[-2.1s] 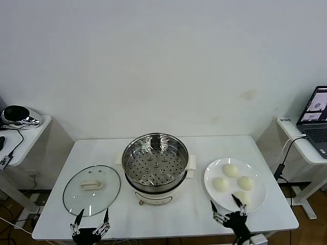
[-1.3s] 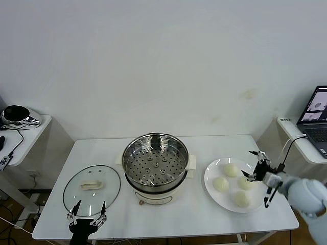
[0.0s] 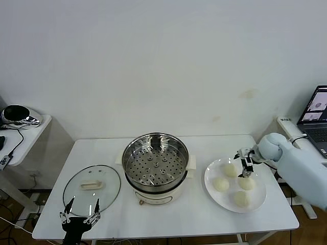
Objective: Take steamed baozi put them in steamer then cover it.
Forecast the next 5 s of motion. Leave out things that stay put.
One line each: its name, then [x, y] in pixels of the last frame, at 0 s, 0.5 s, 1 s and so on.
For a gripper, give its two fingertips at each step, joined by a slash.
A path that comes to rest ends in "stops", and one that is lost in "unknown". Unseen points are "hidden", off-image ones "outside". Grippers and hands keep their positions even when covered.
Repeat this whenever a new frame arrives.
white baozi: [231, 170] [231, 170] [230, 170] [227, 150] [200, 142] [168, 138] [156, 145] [155, 149] stops
robot's left gripper: [73, 197]/[98, 198] [72, 197]/[97, 197] [72, 196]/[97, 197] [74, 196]/[98, 197] [73, 196]/[97, 197] [68, 197]/[93, 197] [66, 197]/[91, 196] [66, 197]/[91, 197] [65, 195]/[90, 195] [66, 190]/[91, 191] [63, 189]/[89, 189]
robot's right gripper: [233, 161]/[236, 178] [231, 164]/[234, 178] [231, 163]/[234, 175] [223, 137]/[226, 149] [184, 119]/[190, 132] [156, 134]/[168, 142] [149, 145]/[162, 150] [148, 146]/[163, 149] [150, 134]/[167, 143] [194, 135]/[206, 153] [222, 159]/[230, 178]

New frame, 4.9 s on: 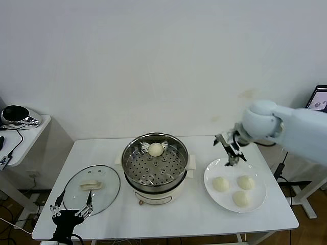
white baozi: [221, 184] [221, 184] [221, 181] [221, 176] [221, 171] [208, 151] [173, 140] [147, 151] [139, 160] [139, 163] [139, 163]
robot's left gripper: [64, 189]/[90, 189] [61, 191]/[87, 190] [60, 191]/[85, 191] [59, 192]/[85, 191] [60, 190]/[86, 190] [63, 186]/[88, 186] [59, 183]/[84, 183] [58, 184]/[84, 183] [58, 183]/[84, 183] [58, 182]/[84, 182] [64, 182]/[89, 182]
robot's right gripper: [220, 154]/[228, 174] [225, 170]/[232, 188] [221, 176]/[226, 194] [219, 178]/[223, 191] [221, 170]/[224, 182] [205, 136]/[208, 150] [165, 135]/[167, 149] [144, 148]/[145, 161] [139, 155]/[140, 169] [149, 143]/[151, 161] [200, 144]/[205, 164]

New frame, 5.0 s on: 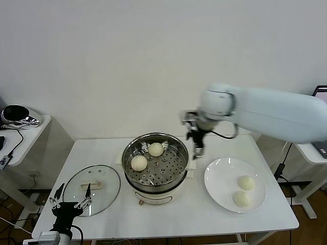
white baozi: [242, 199] [242, 199] [242, 199] [241, 197] [241, 190] [240, 184] [217, 147] [180, 147] [160, 160] [154, 175] [154, 175]
robot's left gripper: [64, 182]/[89, 182] [66, 186]/[91, 187] [63, 189]/[89, 189] [63, 189]/[89, 189] [62, 189]/[88, 189] [63, 187]/[88, 187] [63, 185]/[88, 185] [58, 184]/[84, 184] [56, 184]/[82, 183] stops
robot's right gripper: [200, 144]/[205, 164] [230, 167]/[238, 187] [241, 186]/[249, 206] [242, 191]/[249, 210] [242, 195]/[247, 208] [238, 174]/[242, 187] [214, 135]/[219, 148] [167, 140]/[177, 151] [149, 162]/[162, 168] [147, 174]/[163, 177] [150, 158]/[170, 166]

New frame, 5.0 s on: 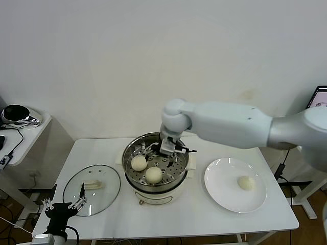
white baozi: [246, 183] [246, 183] [246, 183] [246, 183] [246, 183] [246, 183] [244, 172] [216, 140] [176, 142] [174, 148] [172, 155]
robot's left gripper: [56, 182]/[83, 181] [60, 180]/[86, 180] [63, 181]/[89, 181] [60, 183]/[86, 183] [59, 184]/[85, 183] [60, 184]/[86, 183] [61, 182]/[87, 182] [62, 180]/[88, 180] [61, 181]/[88, 180] [59, 181]/[86, 180] [59, 181]/[85, 180]
robot's right gripper: [150, 158]/[170, 166] [198, 136]/[210, 154] [236, 153]/[243, 172] [245, 167]/[253, 185] [244, 173]/[251, 190] [245, 177]/[249, 190] [242, 165]/[246, 176] [212, 133]/[215, 146] [176, 138]/[178, 152] [173, 150]/[175, 163] [172, 152]/[173, 166]

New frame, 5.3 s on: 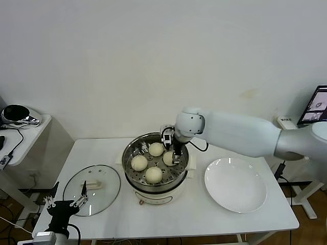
glass lid with cream handle: [91, 190] [91, 190] [91, 190] [91, 190] [91, 190] [91, 190] [91, 190] [90, 189] [83, 183] [75, 176] [79, 158]
robot's left gripper: [58, 180]/[85, 180] [63, 182]/[89, 182] [67, 187]/[92, 187] [58, 184]/[78, 193] [73, 181]/[81, 193] [81, 174]/[87, 186] [85, 167]/[90, 179] [85, 167]/[89, 175] [85, 169]/[86, 170] [69, 157]/[70, 159] [71, 136]/[72, 138]
robot's right gripper: [172, 145]/[173, 163] [172, 126]/[168, 146] [195, 113]/[178, 128] [276, 156]/[252, 158] [308, 175]/[281, 172] [313, 182]/[286, 177] [314, 187]/[286, 182] [312, 189]/[285, 184] [312, 188]/[285, 183] [308, 185]/[281, 182] [301, 184]/[275, 181]

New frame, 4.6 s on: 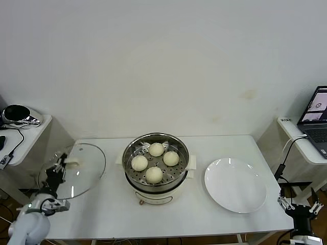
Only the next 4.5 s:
glass lid with cream handle: [72, 171] [86, 157] [123, 155] [148, 156] [156, 157] stops
robot's left gripper: [66, 152]/[67, 153] [78, 135]/[79, 136] [116, 132]/[117, 134] [142, 133]/[143, 135] [152, 135]/[152, 136] [151, 137]/[152, 138] [152, 139]/[152, 141] [148, 138]/[152, 148] [115, 156]/[134, 169] [90, 197]/[114, 200]
robot's right gripper: [308, 185]/[281, 181] [300, 184]/[273, 181] [288, 185]/[263, 182] [280, 185]/[256, 183] [279, 185]/[255, 184] [280, 185]/[256, 184] [279, 185]/[255, 184] [279, 186]/[255, 184] [270, 186]/[246, 185] [248, 193]/[226, 197]

